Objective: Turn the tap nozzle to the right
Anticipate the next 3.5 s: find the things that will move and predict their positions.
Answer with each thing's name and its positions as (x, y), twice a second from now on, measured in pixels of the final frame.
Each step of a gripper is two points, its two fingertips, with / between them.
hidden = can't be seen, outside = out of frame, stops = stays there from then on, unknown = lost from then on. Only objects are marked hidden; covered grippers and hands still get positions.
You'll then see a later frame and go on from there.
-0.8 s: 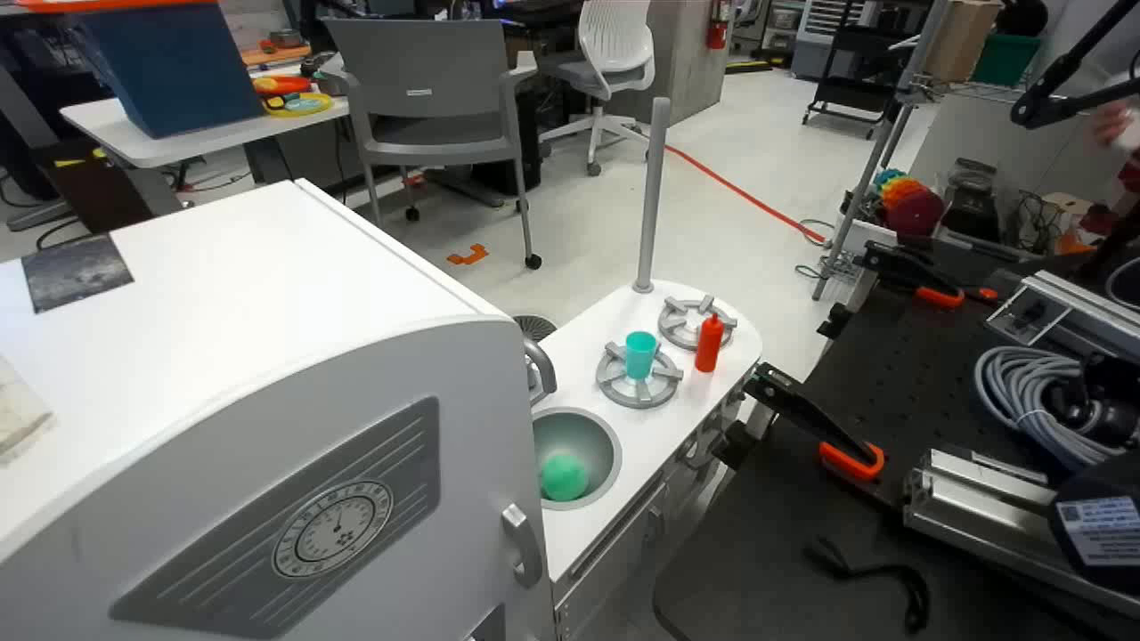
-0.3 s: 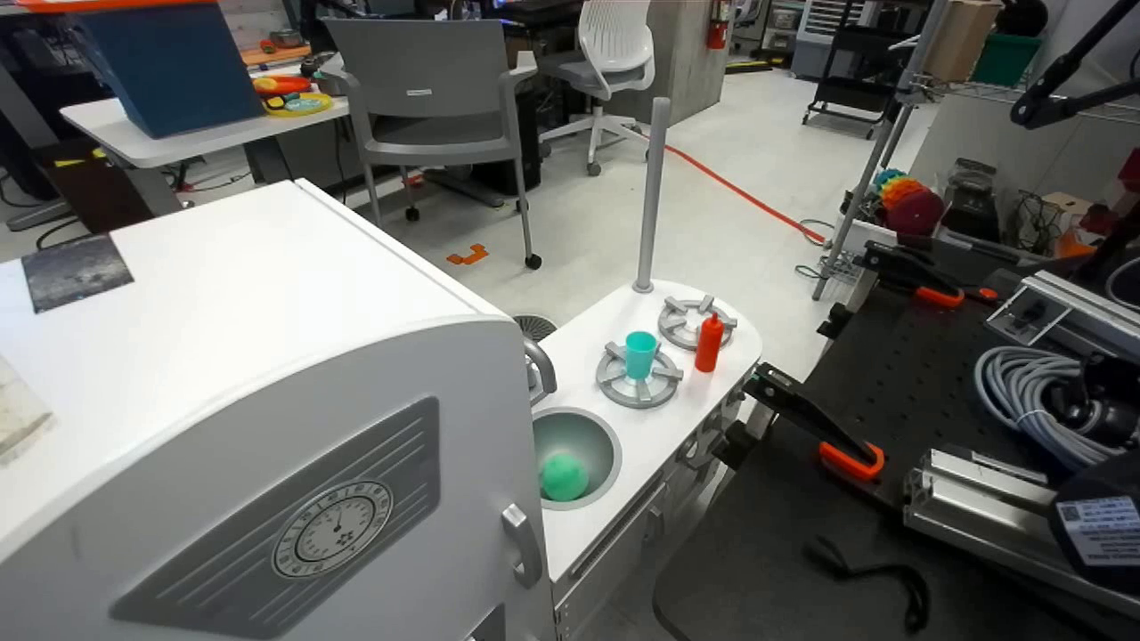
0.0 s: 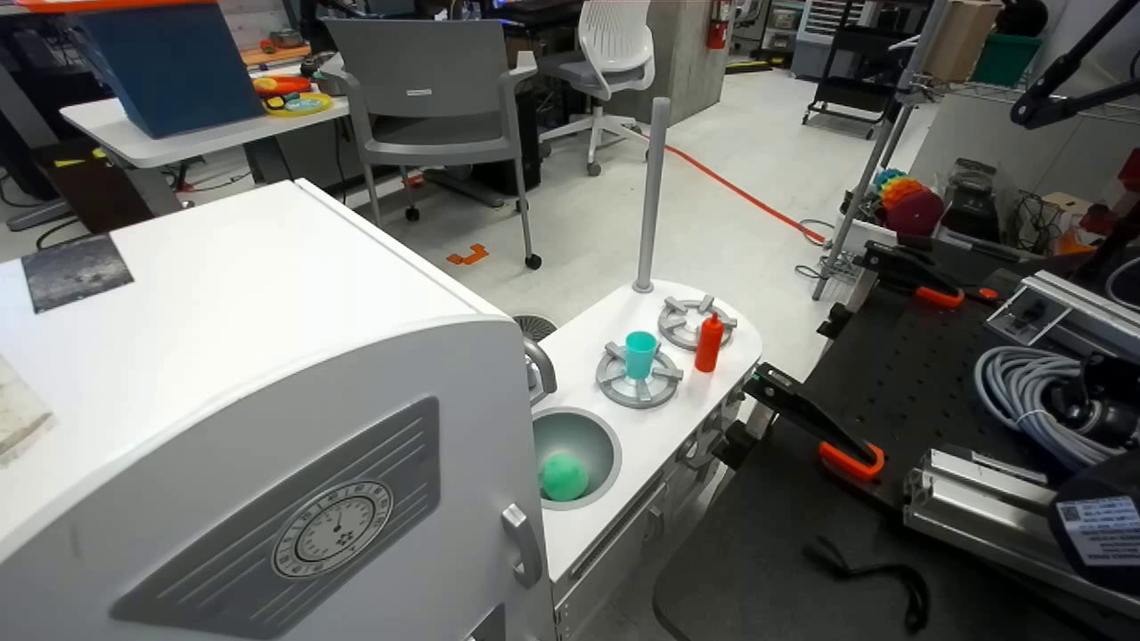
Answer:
grey tap nozzle: (536, 367) (536, 367) (536, 367) (536, 367) (536, 367) (538, 366) (538, 359) (533, 340)
robot gripper: outside outside outside outside (506, 347)/(538, 367) (520, 357)/(565, 358) (541, 354)/(593, 335) (579, 313)/(625, 281)

